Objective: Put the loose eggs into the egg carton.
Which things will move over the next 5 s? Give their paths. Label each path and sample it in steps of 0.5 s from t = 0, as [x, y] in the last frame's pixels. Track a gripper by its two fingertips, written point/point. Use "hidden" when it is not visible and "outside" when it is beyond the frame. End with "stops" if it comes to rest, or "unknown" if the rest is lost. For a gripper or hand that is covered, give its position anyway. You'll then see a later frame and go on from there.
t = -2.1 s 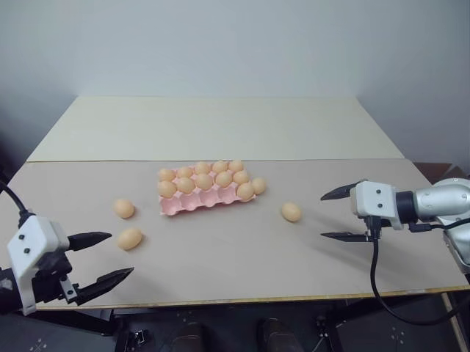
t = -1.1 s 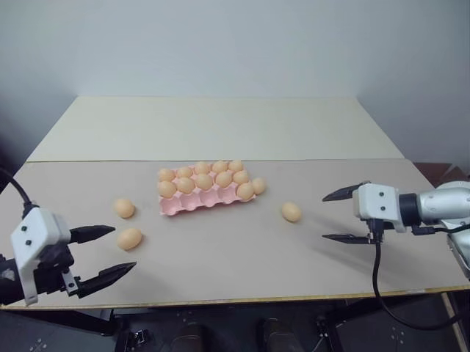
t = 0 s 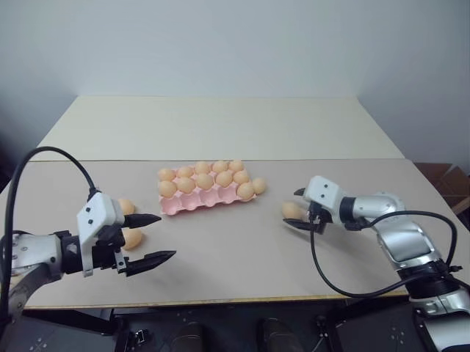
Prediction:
brown egg: [291, 212] [286, 203] [280, 193] [242, 177] [227, 192] [227, 192] [225, 193] [225, 193] [224, 193] [219, 193] [218, 193]
brown egg: [129, 238] [128, 239] [127, 240] [128, 239] [128, 239] [128, 239] [127, 240] [127, 240] [126, 240] [120, 243] [119, 243]
brown egg: [123, 208] [122, 209] [121, 209] [123, 208] [123, 208] [122, 208] [121, 209] [121, 209] [120, 210] [114, 212] [112, 212]
left gripper: [162, 218]/[176, 251] [158, 221]/[173, 254] [152, 225]/[168, 258] [138, 232]/[155, 264] [134, 237]/[153, 269] [137, 234]/[155, 266] [138, 232]/[154, 266] [134, 228]/[150, 262] [137, 225]/[153, 259] [135, 230]/[152, 262] [134, 233]/[153, 264]
right gripper: [293, 194]/[283, 219] [288, 189]/[276, 212] [282, 182]/[270, 201] [244, 167]/[234, 186] [230, 172]/[220, 194] [254, 158]/[242, 186] [296, 174]/[286, 202] [299, 178]/[290, 207] [278, 173]/[268, 198] [263, 174]/[256, 199] [252, 170]/[246, 194]

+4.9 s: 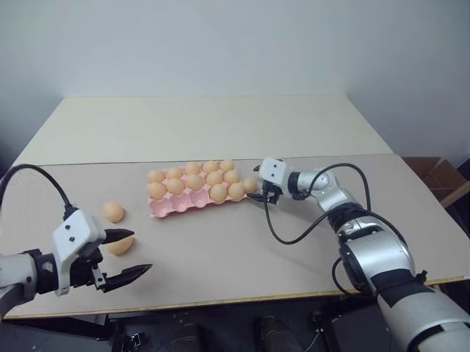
brown egg: [250, 185] [250, 183] [253, 181] [230, 181] [206, 182] [189, 193] [178, 201] [181, 201] stops
left gripper: [134, 232]/[153, 264] [133, 235]/[152, 265] [134, 230]/[152, 262] [131, 233]/[149, 264] [128, 236]/[145, 267] [127, 238]/[146, 269] [128, 238]/[148, 269] [113, 239]/[136, 268] [71, 239]/[104, 262] [92, 219]/[123, 233] [122, 226]/[144, 237]
right gripper: [253, 169]/[246, 195] [250, 172]/[244, 192] [253, 174]/[248, 184] [229, 173]/[223, 184] [205, 172]/[199, 184] [196, 178]/[190, 189] [198, 178]/[193, 188] [250, 197]/[248, 209] [272, 196]/[269, 231] [278, 199]/[273, 235] [281, 201]/[275, 236]

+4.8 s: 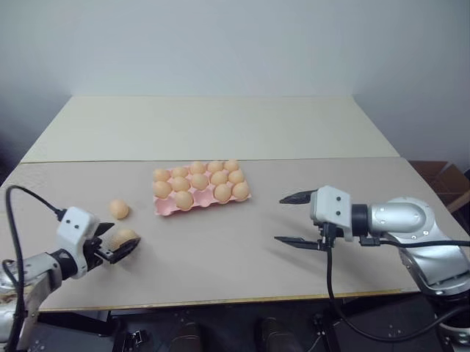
brown egg: [125, 240] [128, 239] [138, 212] [180, 188] [205, 193] stops
brown egg: [119, 209] [119, 209] [122, 208] hidden hidden [120, 210] [122, 208] [125, 206] [125, 207] [126, 206] [133, 205]
left gripper: [115, 224]/[141, 238] [134, 229]/[148, 237] [148, 201]/[159, 210] [187, 178]/[199, 188] [207, 175]/[220, 189] [165, 188]/[180, 209] [102, 215]/[125, 237] [82, 211]/[113, 224] [98, 193]/[130, 198] [114, 195]/[142, 197] [128, 195]/[151, 199]
right gripper: [279, 202]/[274, 238] [284, 199]/[277, 235] [286, 198]/[277, 232] [288, 200]/[275, 232] [293, 200]/[276, 231] [293, 200]/[278, 232] [288, 205]/[277, 238] [283, 208]/[275, 243] [286, 212]/[277, 246] [292, 211]/[282, 244] [294, 210]/[282, 243]

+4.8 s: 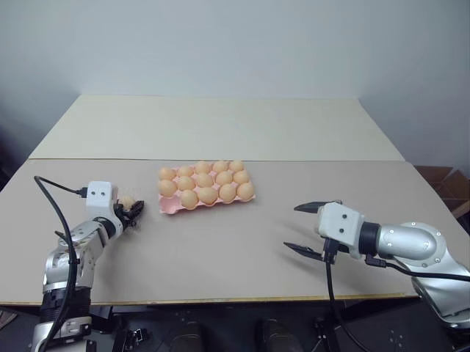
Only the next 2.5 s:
brown egg: [126, 205] [145, 204] [165, 202] stops
left gripper: [119, 199]/[143, 201] [141, 190]/[162, 197] [163, 181]/[181, 192] [152, 177]/[175, 191] [111, 221]/[129, 244] [110, 210]/[130, 238]
right gripper: [294, 209]/[283, 243] [293, 211]/[281, 244] [293, 214]/[279, 245] [293, 214]/[278, 246] [326, 211]/[322, 249] [336, 203]/[332, 243]

